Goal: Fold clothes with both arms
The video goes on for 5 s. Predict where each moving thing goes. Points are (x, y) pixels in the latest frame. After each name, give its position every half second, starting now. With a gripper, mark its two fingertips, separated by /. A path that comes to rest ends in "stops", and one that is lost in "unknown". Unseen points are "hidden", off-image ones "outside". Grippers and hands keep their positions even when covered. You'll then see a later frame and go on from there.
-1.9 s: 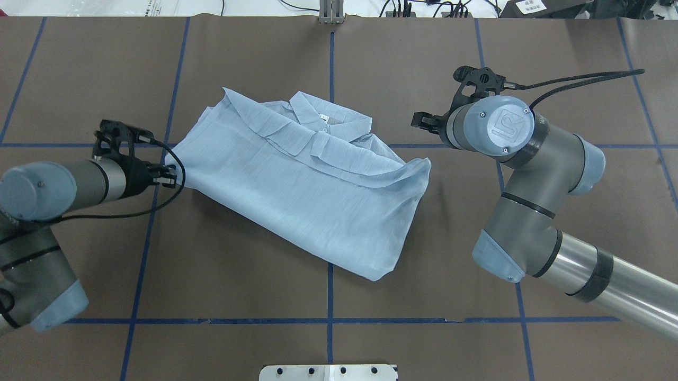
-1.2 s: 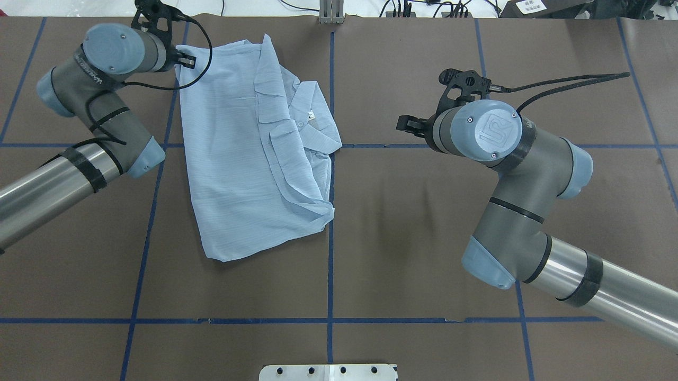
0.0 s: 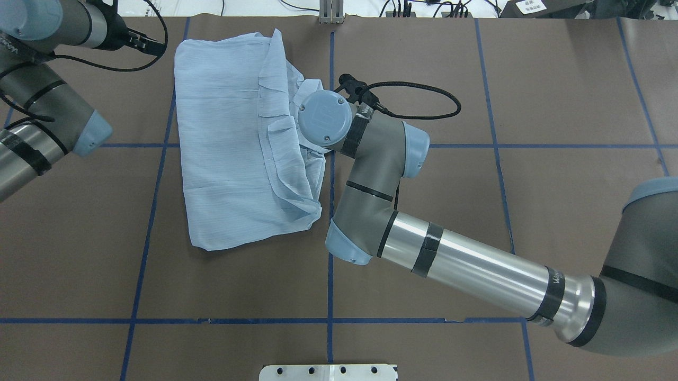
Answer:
light blue shirt: (249, 142) (249, 142) (249, 142) (256, 146) (264, 152) (273, 157) (306, 175) (317, 178) stops
robot's left gripper: (127, 30)/(162, 48) (126, 33)/(161, 51) (126, 34)/(161, 52) (125, 35)/(160, 52) (124, 37)/(159, 54) (124, 37)/(159, 55) (126, 37)/(161, 55) (123, 40)/(159, 58) (125, 44)/(159, 62) stops
robot's right gripper: (318, 126)/(344, 147) (319, 134)/(340, 153) (320, 136)/(339, 152) (315, 139)/(333, 153) (317, 141)/(325, 147) (340, 155)/(341, 156) (389, 193)/(390, 194) (401, 187)/(402, 188) (390, 174)/(414, 182) (350, 208)/(392, 207) (337, 252)/(371, 240)

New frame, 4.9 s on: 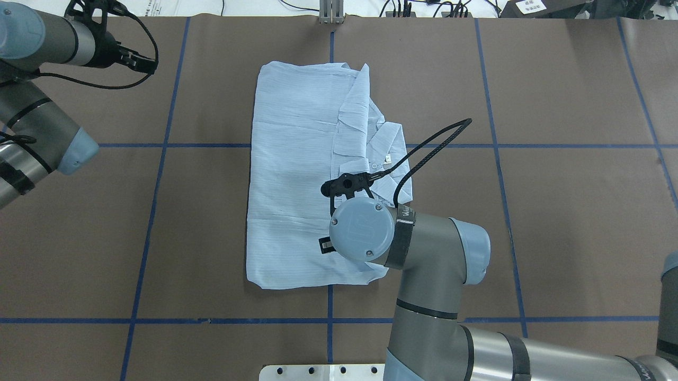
light blue shirt: (319, 178) (319, 178) (319, 178) (320, 178) (323, 180) (325, 180) (325, 180) (325, 180) (328, 180) (338, 179) (344, 178)
robot's right gripper: (336, 245)/(376, 235) (341, 252)/(360, 244) (345, 249)/(352, 246) (360, 238)/(360, 238) (408, 242)/(409, 242) (410, 247)/(419, 247) (382, 204)/(422, 206) (366, 182)/(405, 180) (375, 185)/(411, 181) (418, 158)/(456, 150) (445, 140)/(485, 133)

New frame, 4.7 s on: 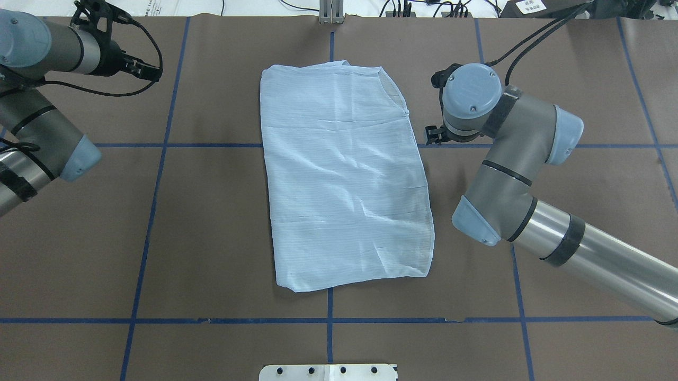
robot's left gripper: (127, 56)/(161, 73) (143, 58)/(177, 71) (202, 125)/(234, 130) (242, 209)/(280, 210) (251, 254)/(290, 255) (265, 267)/(293, 268) (275, 268)/(297, 269) (283, 263)/(284, 263) stops
robot's right gripper: (435, 144)/(474, 136) (445, 139)/(486, 135) (451, 142)/(491, 149) (458, 146)/(496, 157) (458, 148)/(495, 159) (455, 149)/(493, 159) (455, 150)/(492, 161) (451, 156)/(488, 168) (418, 191)/(445, 211) (375, 246)/(395, 266) (372, 263)/(392, 284)

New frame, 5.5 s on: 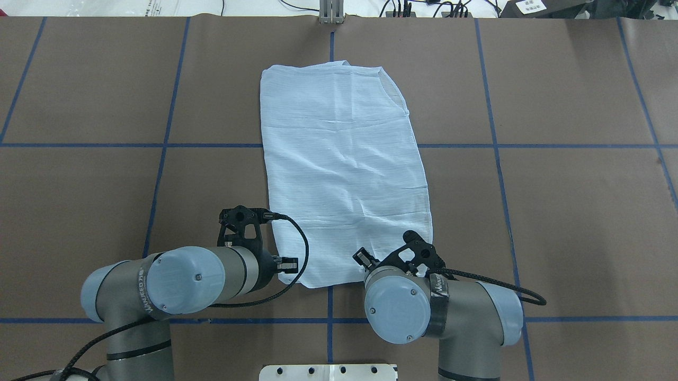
light blue shirt: (344, 178) (344, 178) (344, 178) (344, 177) (341, 195) (335, 216) (330, 209) (329, 196) (328, 189) stops
robot's left gripper: (284, 262)/(284, 262) (284, 262)/(284, 262) (284, 262)/(284, 262) (284, 262)/(285, 262) (284, 266)/(284, 266) (265, 288)/(265, 288) (269, 245)/(269, 245) (258, 169)/(259, 169) (265, 143)/(266, 143) (261, 137)/(268, 137) (235, 139)/(273, 143)
robot's right gripper: (368, 264)/(388, 285) (367, 262)/(383, 279) (375, 263)/(376, 265) (375, 259)/(375, 260) (369, 265)/(369, 266) (377, 286)/(378, 286) (353, 243)/(354, 243) (344, 191)/(345, 192) (339, 160)/(340, 160) (332, 138)/(342, 146) (329, 121)/(362, 144)

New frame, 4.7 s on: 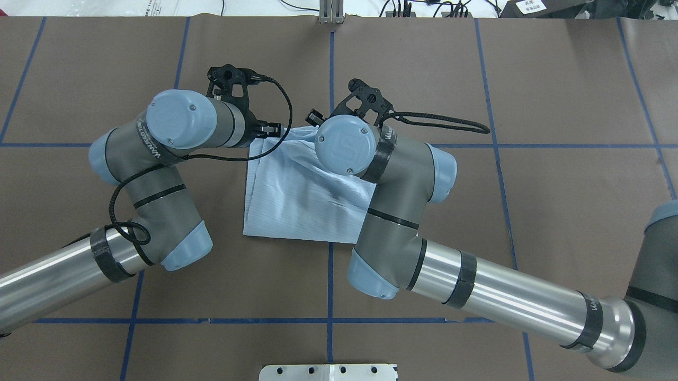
robot's left gripper: (251, 131)/(275, 133) (239, 152)/(276, 158) (247, 153)/(283, 161) (230, 127)/(265, 139) (214, 120)/(248, 134) stops
robot's right gripper: (325, 127)/(346, 143) (340, 124)/(375, 146) (345, 122)/(381, 143) (332, 117)/(366, 134) (333, 124)/(365, 137) (338, 136)/(365, 145) (338, 143)/(365, 152) (340, 147)/(360, 153) (345, 147)/(353, 149) (352, 142)/(353, 142) (365, 133)/(365, 133)

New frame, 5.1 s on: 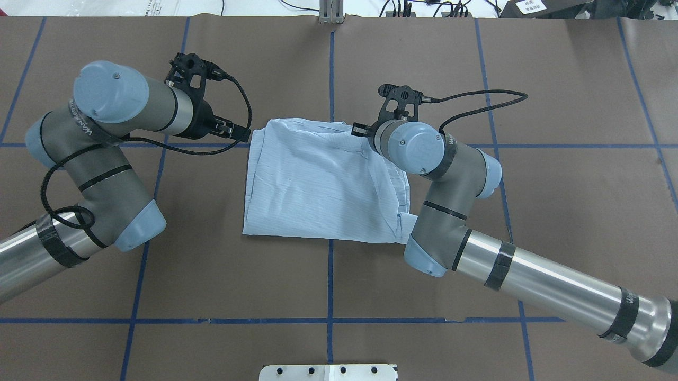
robot's left gripper: (213, 124)/(247, 136) (213, 124)/(247, 136) (205, 123)/(240, 135) (127, 107)/(162, 127) outside/(9, 89) outside outside outside outside outside outside
robot's right gripper: (368, 133)/(368, 133) (364, 129)/(378, 132) (377, 101)/(411, 109) (471, 74)/(513, 74) (630, 86)/(673, 77) outside outside outside stops

